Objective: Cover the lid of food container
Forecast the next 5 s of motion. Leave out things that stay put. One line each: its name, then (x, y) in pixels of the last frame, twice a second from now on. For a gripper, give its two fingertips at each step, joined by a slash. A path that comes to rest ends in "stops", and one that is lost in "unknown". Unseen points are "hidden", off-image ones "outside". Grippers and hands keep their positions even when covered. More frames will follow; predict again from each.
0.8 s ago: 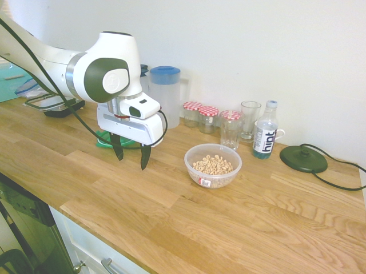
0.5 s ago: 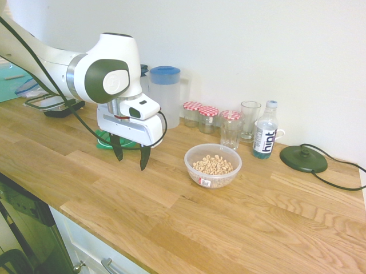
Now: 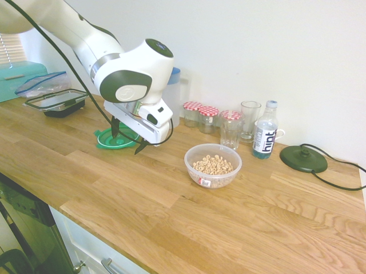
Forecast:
green plastic lid: (118, 137) (117, 136) (115, 135) (113, 134) (112, 134) (112, 134) (112, 134) (116, 124) (121, 113) (139, 104) (187, 97)
gripper: (136, 152)/(117, 137) (131, 148)/(114, 132) (130, 151)/(115, 134) (125, 148)/(112, 131) (117, 146)/(105, 129) (118, 147)/(108, 133) (120, 145)/(116, 138) (121, 144)/(120, 142) (127, 125)/(126, 125) (153, 87)/(152, 87) (207, 68)/(206, 68)

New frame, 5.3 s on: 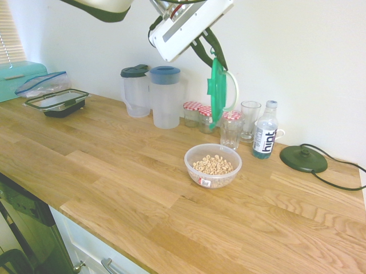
green plastic lid: (218, 92) (222, 107) (226, 123) (227, 134) (225, 137) (222, 141) (219, 144) (215, 147) (212, 151) (211, 154) (209, 157)
gripper: (227, 67)/(226, 68) (239, 88)/(239, 89) (227, 99)/(226, 101) (217, 115)/(217, 116) (214, 118)/(214, 119) (210, 119)/(210, 121) (209, 124)/(209, 125) (204, 124)/(203, 127) (192, 122)/(188, 134) (176, 132)/(162, 145) (157, 113)/(136, 118)

